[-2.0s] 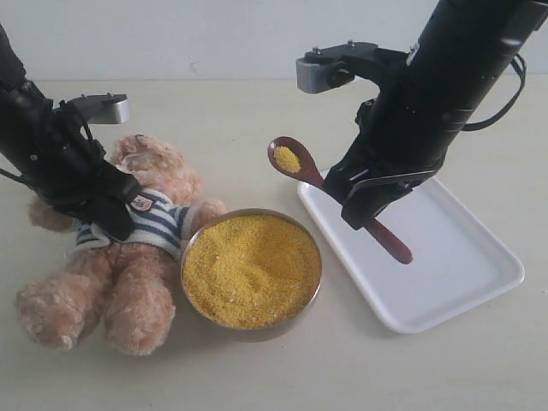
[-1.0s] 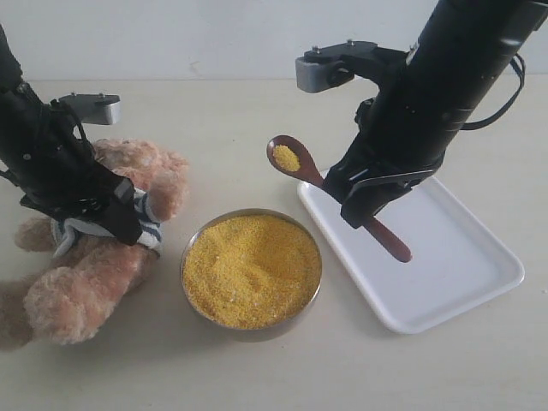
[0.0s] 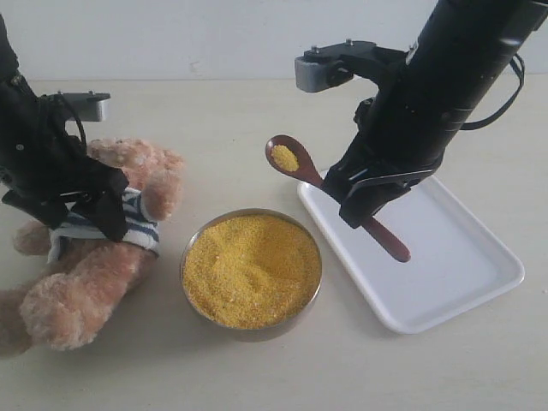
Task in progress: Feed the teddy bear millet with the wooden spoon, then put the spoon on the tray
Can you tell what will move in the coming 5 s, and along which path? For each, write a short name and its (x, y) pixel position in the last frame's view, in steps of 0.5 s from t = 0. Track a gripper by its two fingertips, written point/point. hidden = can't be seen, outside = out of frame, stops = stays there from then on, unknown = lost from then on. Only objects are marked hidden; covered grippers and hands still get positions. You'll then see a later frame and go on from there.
pink teddy bear in striped sweater: (94, 242) (97, 242) (114, 247) (118, 246) (103, 230) (94, 223) (107, 218) (114, 219) (117, 219) (120, 222) (125, 235)
dark wooden spoon: (335, 196) (333, 194) (332, 193) (331, 193) (323, 197) (306, 174) (306, 172) (305, 166) (288, 146) (254, 119) (234, 126)
robot's left gripper: (74, 228)/(128, 236) (64, 222)/(127, 217) (105, 283)/(165, 272) (112, 283)/(158, 276) (77, 252)/(113, 255) (60, 244)/(94, 248) (81, 233)/(113, 238) (99, 238)/(128, 244) (105, 238)/(132, 243) (106, 238)/(132, 242) (115, 240)/(123, 241)
robot's right gripper: (346, 221)/(352, 216) (344, 219)/(351, 215) (342, 219)/(349, 214) (342, 219)/(349, 214) (340, 219)/(346, 215) (320, 202)/(326, 196) (321, 198)/(327, 192) (320, 196)/(327, 190) (304, 163)/(311, 158) (266, 129)/(273, 124) (249, 152)/(256, 147)

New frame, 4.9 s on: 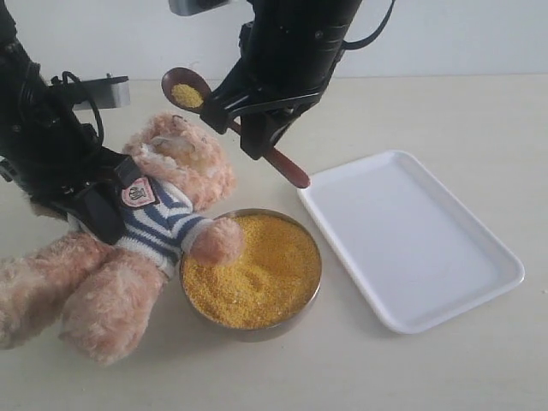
dark wooden spoon: (234, 126) (236, 125) (233, 131) (231, 133) (226, 135) (208, 131) (207, 134) (212, 137) (217, 135) (220, 133) (221, 130)
robot's left gripper: (115, 240)/(123, 241) (117, 239)/(125, 240) (113, 227)/(120, 228) stops
robot's right gripper: (248, 152)/(256, 147) (250, 152)/(258, 147) (246, 158)/(253, 152) (247, 161)/(254, 155) (242, 163)/(249, 156) (222, 163)/(230, 157) (224, 159)/(231, 153) (234, 160)/(240, 153) (235, 161)/(241, 154) (236, 161)/(241, 153) (241, 154)/(246, 146)

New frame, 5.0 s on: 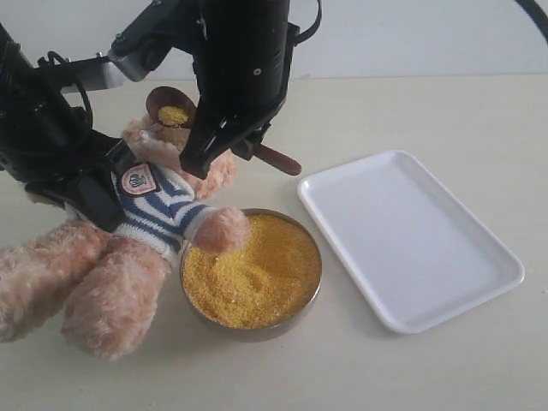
dark wooden spoon: (221, 130) (220, 133) (233, 146) (226, 141) (218, 129) (221, 122) (218, 121) (218, 118) (211, 133) (216, 119) (222, 121)
robot's right gripper: (241, 154)/(246, 146) (239, 151)/(244, 143) (258, 166)/(262, 157) (249, 162)/(253, 152) (242, 150)/(246, 140) (245, 142)/(249, 132) (232, 145)/(235, 134) (243, 137)/(246, 126) (238, 146)/(241, 136) (240, 141)/(243, 130) (229, 166)/(232, 156)

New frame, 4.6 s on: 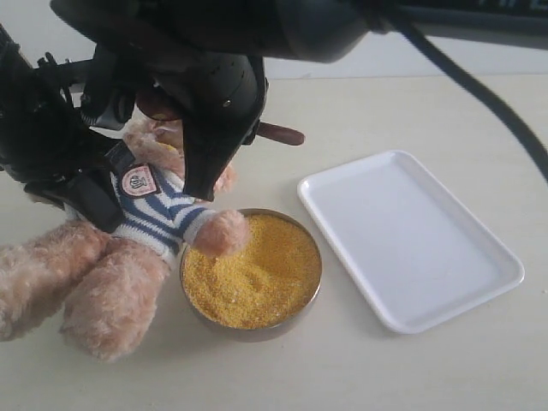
pink teddy bear in striped sweater: (126, 229) (124, 230) (123, 231) (120, 228) (116, 223) (111, 216) (99, 204) stops
dark wooden spoon: (218, 115) (224, 123) (230, 130) (267, 162) (326, 213) (360, 257) (356, 259) (345, 249) (337, 241) (328, 253) (319, 258)
robot's left gripper: (115, 227)/(121, 228) (115, 227)/(121, 228) (115, 227)/(121, 228) (109, 228)/(114, 229) (105, 224)/(111, 225) (99, 213)/(105, 214) (83, 207)/(89, 207) stops
robot's right gripper: (243, 134)/(245, 123) (228, 165)/(233, 155) (245, 144)/(250, 135) (278, 169)/(284, 161) (341, 231)/(346, 222) (383, 287)/(388, 278) (373, 281)/(378, 272) (362, 272)/(367, 262) (359, 262)/(362, 253) (354, 265)/(357, 255) (344, 285)/(346, 274)

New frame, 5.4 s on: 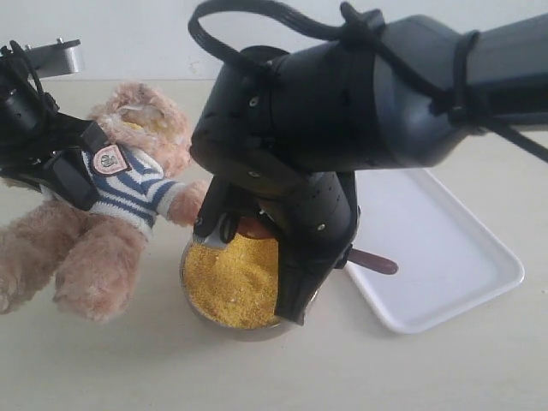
dark wooden spoon: (312, 236) (310, 235) (307, 248) (326, 222) (315, 235) (310, 242) (309, 252) (322, 245) (323, 247) (316, 257) (323, 259)
robot's right gripper: (336, 258)/(339, 248) (335, 255)/(337, 245) (330, 271)/(333, 260) (346, 248)/(350, 238) (337, 262)/(341, 253) (331, 269)/(336, 260) (331, 279)/(336, 269) (342, 281)/(346, 272) (344, 270)/(347, 260) (337, 277)/(341, 267) (355, 292)/(358, 282)

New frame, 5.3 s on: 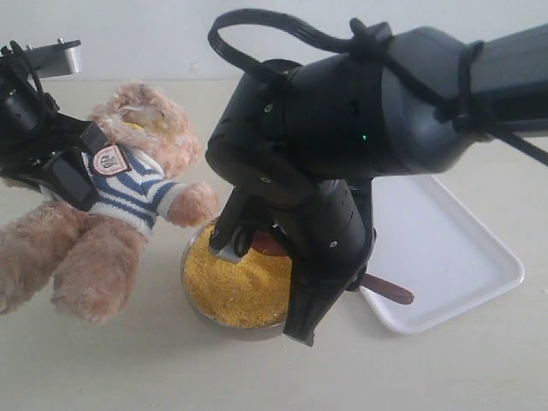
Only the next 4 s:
dark wooden spoon: (328, 260) (312, 259) (308, 260) (300, 274) (301, 266) (303, 259) (304, 253) (303, 256) (299, 276)
robot's right gripper: (353, 284)/(356, 274) (340, 277)/(342, 266) (337, 282)/(339, 271) (329, 287)/(330, 276) (330, 280)/(331, 268) (330, 282)/(331, 271) (332, 257)/(332, 246) (334, 268)/(333, 257) (328, 294)/(327, 283)

